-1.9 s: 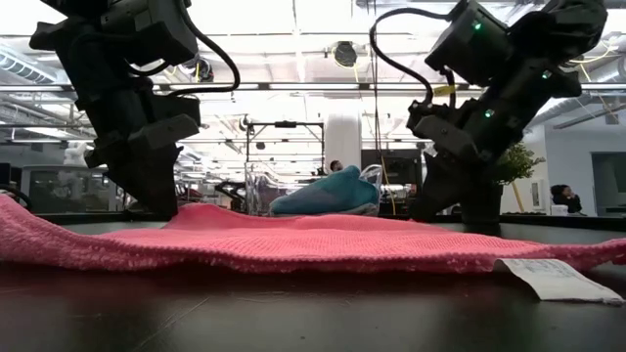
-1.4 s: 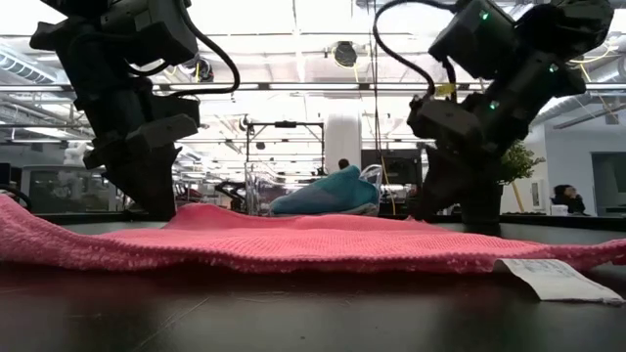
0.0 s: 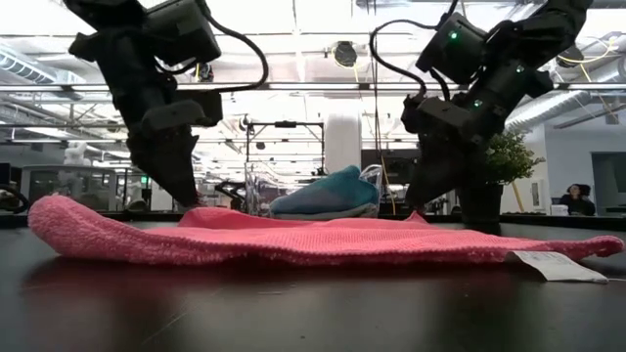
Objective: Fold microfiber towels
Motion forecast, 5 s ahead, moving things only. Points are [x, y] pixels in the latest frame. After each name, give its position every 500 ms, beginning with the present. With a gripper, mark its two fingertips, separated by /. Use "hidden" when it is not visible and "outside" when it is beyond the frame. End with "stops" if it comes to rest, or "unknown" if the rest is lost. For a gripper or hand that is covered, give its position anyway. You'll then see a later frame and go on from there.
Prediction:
pink microfiber towel: [310, 234] [310, 234] [308, 234] [306, 234] [306, 234] [318, 231] [322, 231] [323, 231] [328, 229] [335, 224] [337, 208]
robot's left gripper: [189, 206]/[194, 205] [194, 205]/[188, 206] [198, 230]/[194, 234] [203, 231]/[199, 235] [203, 230]/[201, 233] [199, 208]/[199, 210] [206, 205]/[200, 209] [220, 218]/[214, 224] [226, 216]/[225, 217] [239, 198]/[239, 198] [251, 157]/[251, 157]
robot's right gripper: [409, 199]/[414, 204] [425, 211]/[431, 217] [430, 217]/[436, 223] [407, 213]/[414, 223] [411, 230]/[412, 230] [413, 211]/[413, 211] [417, 209]/[417, 209] [418, 209]/[418, 209] [421, 212]/[421, 212] [419, 201]/[419, 201] [425, 173]/[425, 173]

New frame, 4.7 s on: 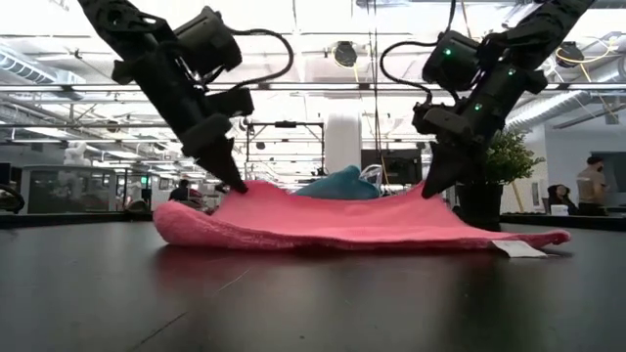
pink microfiber towel: [338, 221] [338, 204] [343, 197] [347, 201] [348, 214] [348, 223] [349, 222] [352, 217] [353, 217] [353, 219] [354, 229]
robot's left gripper: [245, 192]/[245, 192] [243, 151]/[243, 151] [216, 147]/[216, 147] [188, 153]/[188, 153] [161, 187]/[157, 176] [218, 186]/[223, 180] [218, 229]/[223, 224] [216, 231]/[220, 226] [216, 231]/[220, 226] [215, 231]/[219, 227] [210, 234]/[214, 230]
robot's right gripper: [424, 195]/[424, 195] [430, 154]/[430, 154] [482, 137]/[482, 137] [520, 187]/[520, 187] [530, 180]/[528, 188] [488, 190]/[486, 197] [505, 192]/[504, 197] [573, 124]/[571, 129] [459, 174]/[459, 174] [507, 225]/[507, 225] [585, 233]/[585, 233]

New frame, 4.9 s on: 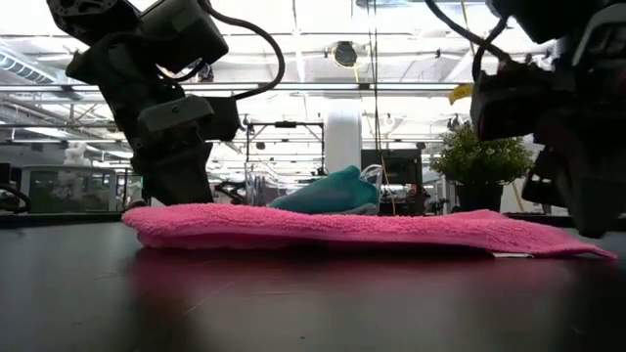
pink microfiber towel: [354, 229] [352, 229] [352, 229] [352, 229] [356, 230] [358, 228] [359, 227] [357, 227] [362, 224] [373, 212] [376, 213]
robot's left gripper: [211, 233]/[215, 229] [224, 184]/[228, 173] [214, 189]/[216, 183] [226, 195]/[224, 189] [228, 195]/[225, 186] [231, 193]/[228, 184] [243, 213]/[239, 204] [210, 237]/[201, 233] [218, 235]/[211, 232] [239, 223]/[235, 220] [253, 248]/[249, 245]
robot's right gripper: [596, 235]/[596, 235] [488, 173]/[488, 173] [450, 181]/[450, 188] [470, 218]/[470, 225] [482, 235]/[482, 241] [471, 239]/[471, 239] [462, 234]/[463, 235] [469, 234]/[469, 236] [454, 199]/[454, 200] [441, 154]/[441, 154] [437, 166]/[437, 166]

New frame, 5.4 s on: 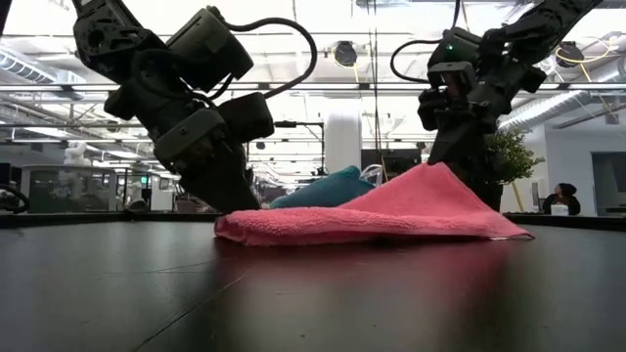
pink microfiber towel: [378, 213] [370, 192] [333, 200] [311, 212] [309, 216] [308, 220] [309, 221] [313, 222] [316, 222] [308, 222] [301, 222]
robot's left gripper: [267, 240]/[264, 238] [271, 237]/[269, 236] [280, 230]/[279, 229] [268, 224]/[267, 223] [239, 191]/[238, 189] [239, 192]/[239, 190] [266, 159]/[269, 152] [278, 197]/[280, 191] [287, 191]/[289, 184] [253, 222]/[255, 218] [250, 224]/[252, 220]
robot's right gripper: [431, 163]/[431, 163] [384, 103]/[384, 103] [308, 120]/[308, 120] [281, 152]/[281, 152] [284, 161]/[285, 162] [278, 140]/[282, 155] [323, 150]/[330, 175] [357, 161]/[367, 183] [378, 165]/[389, 181] [370, 215]/[382, 231] [344, 212]/[354, 229]

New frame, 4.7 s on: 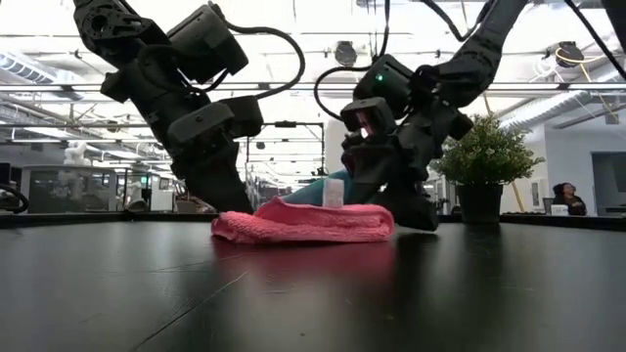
pink microfiber towel: [303, 222] [300, 222] [291, 221] [291, 221] [295, 221] [298, 222] [293, 220] [295, 208] [302, 188] [306, 159] [309, 128]
robot's left gripper: [251, 224]/[253, 220] [250, 224]/[252, 220] [243, 204]/[250, 197] [191, 209]/[207, 199] [217, 239]/[236, 226] [218, 245]/[237, 230] [231, 242]/[248, 231] [229, 243]/[246, 232] [259, 226]/[259, 225] [293, 143]/[293, 143] [298, 107]/[298, 106]
robot's right gripper: [350, 212]/[361, 230] [342, 216]/[352, 232] [336, 223]/[342, 232] [337, 224]/[343, 234] [338, 219]/[343, 229] [342, 219]/[347, 230] [342, 218]/[346, 229] [344, 223]/[344, 224] [338, 213]/[338, 213] [330, 140]/[330, 140] [328, 109]/[328, 109]

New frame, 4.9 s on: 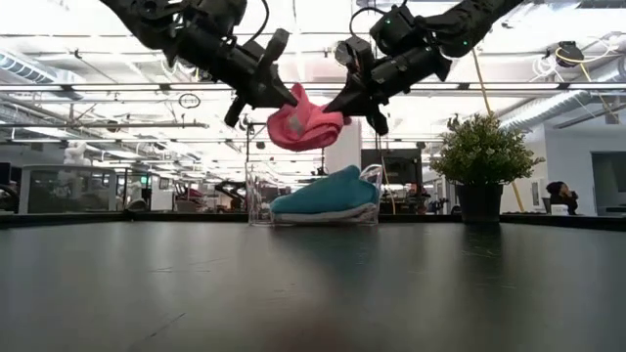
pink microfiber towel: [306, 123] [322, 150] [322, 160] [323, 171] [324, 182] [322, 182] [320, 182] [321, 178] stops
robot's left gripper: [300, 106]/[300, 106] [299, 139]/[300, 139] [292, 166]/[295, 164] [280, 172]/[289, 166] [298, 145]/[306, 137] [302, 138]/[310, 129] [307, 135]/[314, 124] [308, 104]/[313, 92] [284, 78]/[286, 74] [283, 84]/[285, 81] [250, 122]/[252, 120]
robot's right gripper: [325, 111]/[325, 111] [344, 138]/[344, 138] [342, 163]/[343, 164] [352, 160]/[358, 167] [342, 140]/[347, 146] [344, 179]/[344, 179] [342, 179]/[342, 179] [351, 139]/[351, 139] [350, 149]/[350, 149] [336, 145]/[341, 153] [339, 140]/[342, 145]

